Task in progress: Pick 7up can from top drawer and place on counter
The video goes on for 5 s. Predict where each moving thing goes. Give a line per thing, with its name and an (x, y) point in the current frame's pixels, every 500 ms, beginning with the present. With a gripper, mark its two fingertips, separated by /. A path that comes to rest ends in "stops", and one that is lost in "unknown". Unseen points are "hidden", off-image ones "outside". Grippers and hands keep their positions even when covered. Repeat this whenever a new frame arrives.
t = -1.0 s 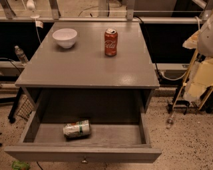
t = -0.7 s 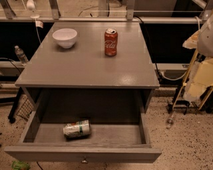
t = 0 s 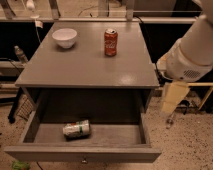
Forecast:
silver and green 7up can: (77, 129) (77, 129) (77, 129) (77, 129) (77, 129) (77, 129) (77, 129) (77, 129) (77, 129) (79, 128) (83, 126)
robot gripper with yellow fingers: (164, 115)/(158, 64) (151, 125)/(144, 75) (138, 134)/(130, 86) (121, 138)/(111, 94) (104, 141)/(92, 101) (95, 139)/(84, 100) (88, 136)/(78, 98) (84, 138)/(74, 99) (81, 140)/(72, 103) (82, 140)/(75, 109) (86, 137)/(80, 112)

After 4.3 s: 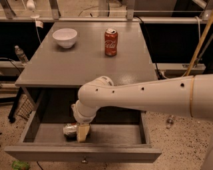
silver and green 7up can: (77, 129) (81, 127) (85, 125) (95, 119) (111, 109) (119, 96) (122, 83) (119, 71) (117, 66) (115, 64) (117, 67)
robot gripper with yellow fingers: (81, 142)/(73, 108) (84, 138)/(78, 111) (88, 134)/(84, 114) (98, 128)/(94, 111) (114, 119)/(111, 100) (122, 106)/(118, 87) (126, 92)/(122, 72) (124, 80)/(118, 61) (123, 75)/(116, 56) (122, 73)/(115, 55) (125, 76)/(116, 49)

